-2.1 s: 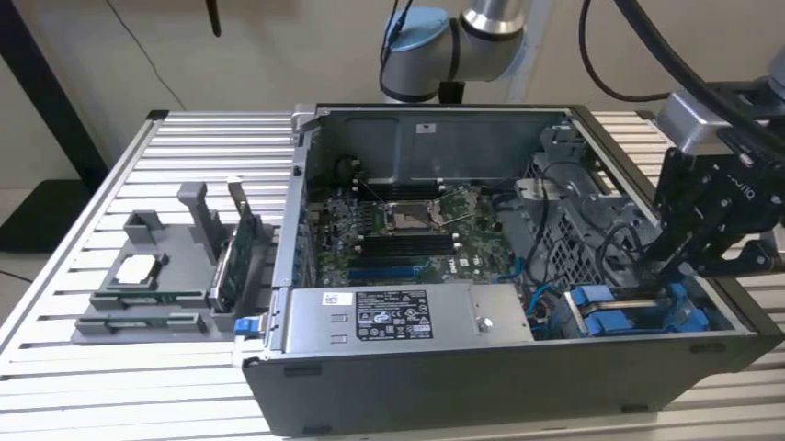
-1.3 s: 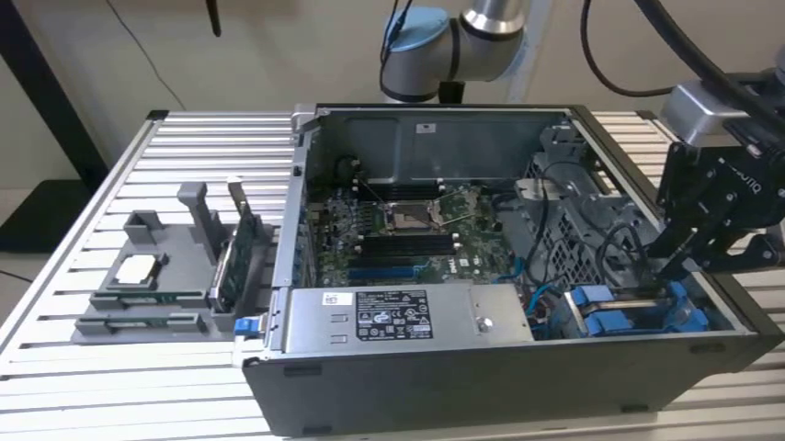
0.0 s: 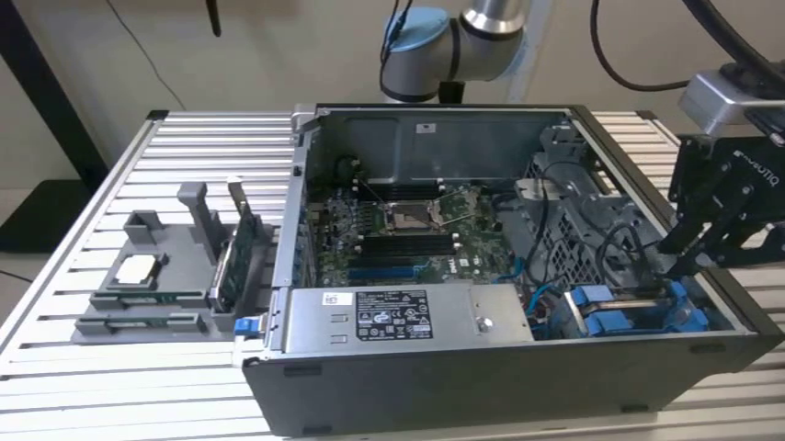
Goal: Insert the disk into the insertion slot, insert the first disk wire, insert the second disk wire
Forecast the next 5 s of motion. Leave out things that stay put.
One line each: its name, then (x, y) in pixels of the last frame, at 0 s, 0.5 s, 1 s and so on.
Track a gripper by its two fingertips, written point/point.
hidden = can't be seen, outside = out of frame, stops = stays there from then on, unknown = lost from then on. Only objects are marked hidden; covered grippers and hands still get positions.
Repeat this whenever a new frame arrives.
gripper: (667, 250)/(681, 270) (674, 250)/(688, 270) (680, 249)/(694, 269) (682, 248)/(696, 268) (684, 249)/(698, 269) (682, 250)/(696, 270) (681, 248)/(691, 263) (680, 248)/(688, 259) (680, 248)/(687, 259) (684, 252)/(684, 253) (685, 251)/(685, 252)

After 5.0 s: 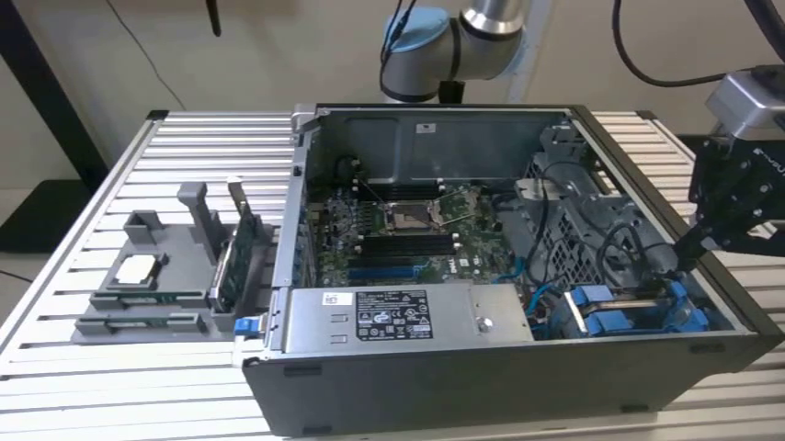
black disk cable: (645, 250) (646, 250) (647, 250) (648, 250) (648, 250) (645, 247) (641, 241) (637, 238) (632, 235) (627, 233) (621, 231)
gripper: (685, 251)/(685, 252) (686, 248)/(690, 255) (689, 252)/(699, 264) (689, 254)/(698, 267) (689, 255)/(696, 264) (680, 249)/(687, 263) (678, 246)/(680, 252) (673, 243)/(675, 248) (667, 240)/(669, 246) (660, 238)/(663, 244) (652, 236)/(655, 242)

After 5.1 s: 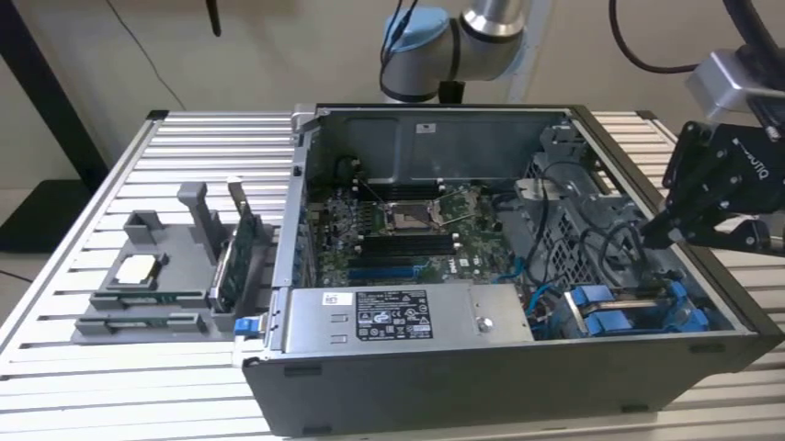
black disk cable: (619, 230) (612, 229) (605, 228) (601, 229) (603, 232) (604, 236) (605, 238) (607, 240) stops
gripper: (651, 236)/(653, 242) (639, 235)/(641, 241) (621, 235)/(623, 241) (621, 235)/(623, 241) (624, 244)/(627, 250) (629, 254)/(631, 260) (630, 257)/(632, 263) (632, 260)/(635, 266) (636, 262)/(639, 268) stops

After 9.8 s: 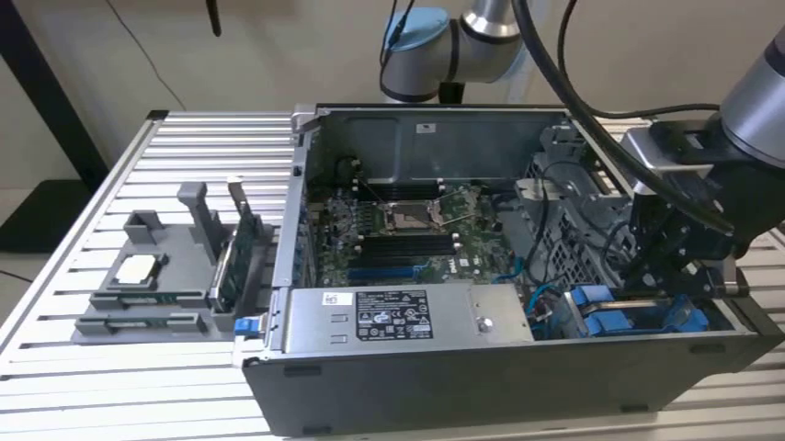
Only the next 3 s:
gripper: (631, 279)/(634, 285) (630, 280)/(633, 286) (632, 271)/(639, 284) (636, 265)/(643, 278) (641, 259)/(648, 272) (646, 253)/(653, 266) (648, 250)/(655, 264)

